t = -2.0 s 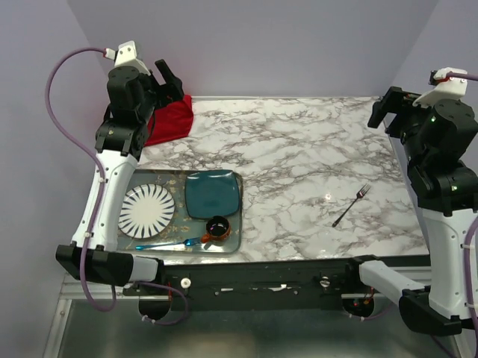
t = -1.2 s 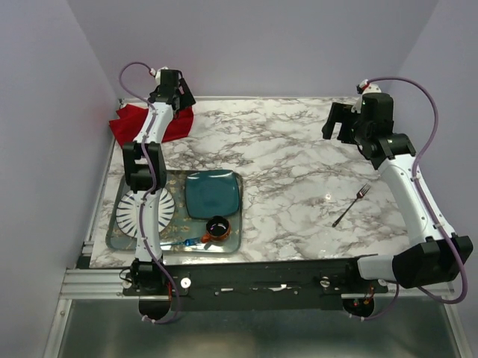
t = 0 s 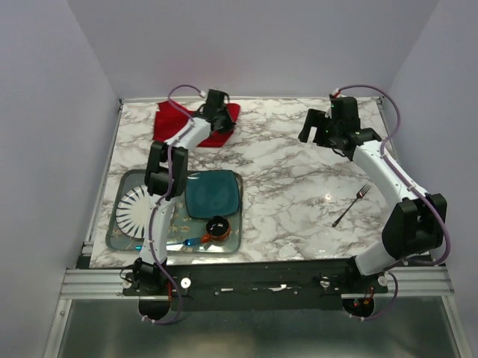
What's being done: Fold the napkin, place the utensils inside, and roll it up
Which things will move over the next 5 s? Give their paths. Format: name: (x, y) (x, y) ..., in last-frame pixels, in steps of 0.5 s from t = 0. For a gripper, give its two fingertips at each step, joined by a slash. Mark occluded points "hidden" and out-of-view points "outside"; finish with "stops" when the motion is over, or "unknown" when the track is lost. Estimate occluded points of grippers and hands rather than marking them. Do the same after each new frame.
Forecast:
red cloth napkin: (195, 124) (267, 148) (271, 160) (271, 160) (271, 160) (271, 160) (268, 164) (269, 167) stops
robot's left gripper: (233, 127)/(233, 127) (272, 175)/(273, 175) (269, 156)/(286, 156) (269, 157)/(283, 156) (269, 158)/(281, 157) (269, 158)/(282, 157) (269, 149)/(283, 147) (269, 156)/(283, 155) (269, 151)/(283, 150) (267, 152)/(280, 151) (265, 152)/(278, 149)
robot's right gripper: (301, 136)/(323, 141) (307, 145)/(324, 154) (288, 169)/(300, 173) (290, 173)/(297, 175) (290, 144)/(297, 146) (284, 147)/(285, 147) (283, 157)/(283, 157) (285, 152)/(285, 152) (285, 153)/(287, 155) (285, 148)/(289, 151) (283, 152)/(286, 154)

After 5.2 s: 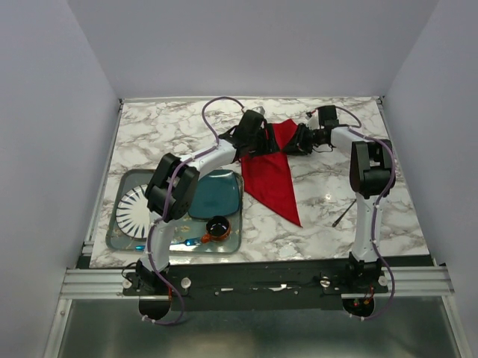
red cloth napkin: (269, 168) (270, 171) (273, 175) (276, 171) (280, 155) (310, 86) (308, 84) (302, 104) (298, 124) (294, 138) (294, 139)
robot's left gripper: (266, 152)/(279, 150) (270, 153)/(281, 151) (271, 169)/(287, 168) (278, 159)/(279, 159) (263, 134)/(263, 134) (248, 44)/(248, 44) (238, 3)/(238, 3) (254, 42)/(254, 42) (236, 125)/(246, 118) (257, 134)/(264, 134) (268, 162)/(275, 163)
robot's right gripper: (282, 151)/(285, 153) (283, 155)/(283, 155) (283, 153)/(283, 153) (285, 149)/(285, 149) (302, 136)/(302, 136) (380, 52)/(380, 52) (373, 29)/(373, 29) (374, 69)/(374, 69) (314, 185)/(327, 192) (321, 151)/(332, 156) (332, 164)/(341, 168)

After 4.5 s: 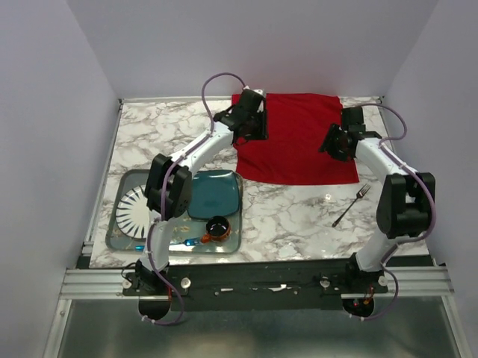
red cloth napkin: (294, 139) (294, 139) (296, 143) (299, 150) (301, 152) stops
dark metal fork: (352, 205) (352, 205) (352, 205) (352, 205) (352, 205) (352, 205) (353, 206) (356, 208) (365, 216) stops
robot's left gripper: (260, 136)/(266, 136) (268, 162)/(275, 163) (276, 174)/(283, 174) (283, 186)/(296, 188) (275, 186)/(286, 188) (266, 197)/(276, 199) (265, 202)/(276, 204) (268, 190)/(279, 192) (268, 181)/(279, 182) (266, 189)/(275, 190) (264, 198)/(274, 199)
robot's right gripper: (321, 151)/(332, 156) (333, 165)/(341, 168) (338, 173)/(346, 176) (347, 172)/(356, 175) (347, 170)/(360, 175) (348, 178)/(360, 184) (349, 199)/(349, 199) (356, 202)/(356, 202) (368, 203)/(368, 203) (358, 169)/(358, 169) (359, 181)/(359, 181)

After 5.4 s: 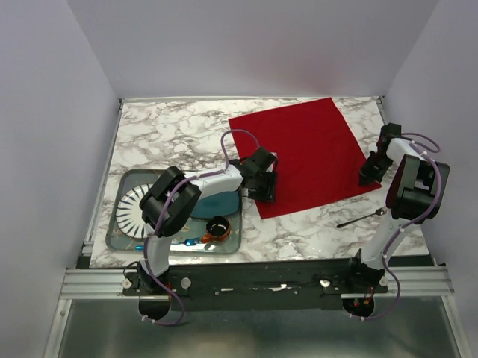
red cloth napkin: (302, 157) (306, 160) (306, 160) (306, 160) (306, 160) (306, 160) (306, 160) (303, 159) (303, 161) (308, 153) (315, 146)
robot's left gripper: (265, 201)/(275, 202) (264, 202)/(274, 204) (260, 166)/(277, 169) (199, 151)/(220, 149) (197, 157)/(217, 155) (195, 157)/(216, 154) (195, 157)/(215, 154) (195, 156)/(215, 154) (196, 156)/(216, 154) (201, 147)/(223, 145) (201, 140)/(223, 138)
robot's right gripper: (361, 185)/(361, 185) (367, 190)/(367, 190) (329, 159)/(344, 162) (264, 216)/(273, 206) (262, 223)/(268, 215) (263, 219)/(266, 213) (264, 215)/(264, 215) (255, 210)/(255, 210) (267, 194)/(267, 194) (311, 154)/(311, 154) (325, 118)/(325, 118)

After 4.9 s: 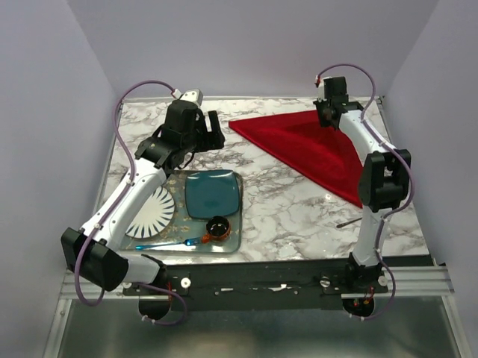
robot's left gripper: (201, 140)/(223, 138) (200, 138)/(222, 136) (201, 139)/(222, 136) (200, 139)/(221, 136) (199, 139)/(220, 136) (199, 139)/(220, 136) (199, 139)/(220, 136) (203, 138)/(224, 134) (247, 121)/(253, 118) (261, 111)/(261, 111) (246, 116)/(246, 116)
robot's right gripper: (324, 122)/(324, 122) (326, 109)/(326, 109) (329, 103)/(329, 103) (329, 101)/(329, 101) (329, 103)/(329, 103) (330, 101)/(330, 101) (332, 100)/(332, 100) (328, 104)/(340, 101) (332, 107)/(349, 110) (302, 138)/(306, 140) (299, 143)/(302, 145)

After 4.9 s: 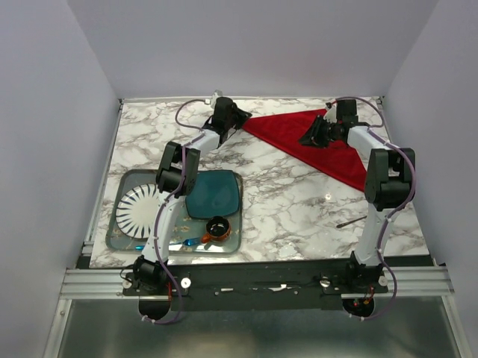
robot's left gripper: (248, 114)/(248, 114) (235, 118)/(235, 118) (243, 115)/(243, 115) (237, 118)/(237, 118) (236, 119)/(236, 119) (237, 119)/(237, 119) (236, 119)/(236, 119) (237, 119)/(237, 119) (239, 118)/(246, 108) (257, 121)/(272, 118) (245, 146)/(260, 145)
robot's right gripper: (299, 142)/(302, 144) (303, 156)/(306, 158) (308, 161)/(311, 163) (338, 180)/(341, 182) (360, 192)/(362, 194) (362, 174)/(364, 176) (369, 194)/(371, 196) (367, 192)/(370, 194) (372, 185)/(387, 199) (364, 215)/(374, 227) (363, 218)/(368, 226)

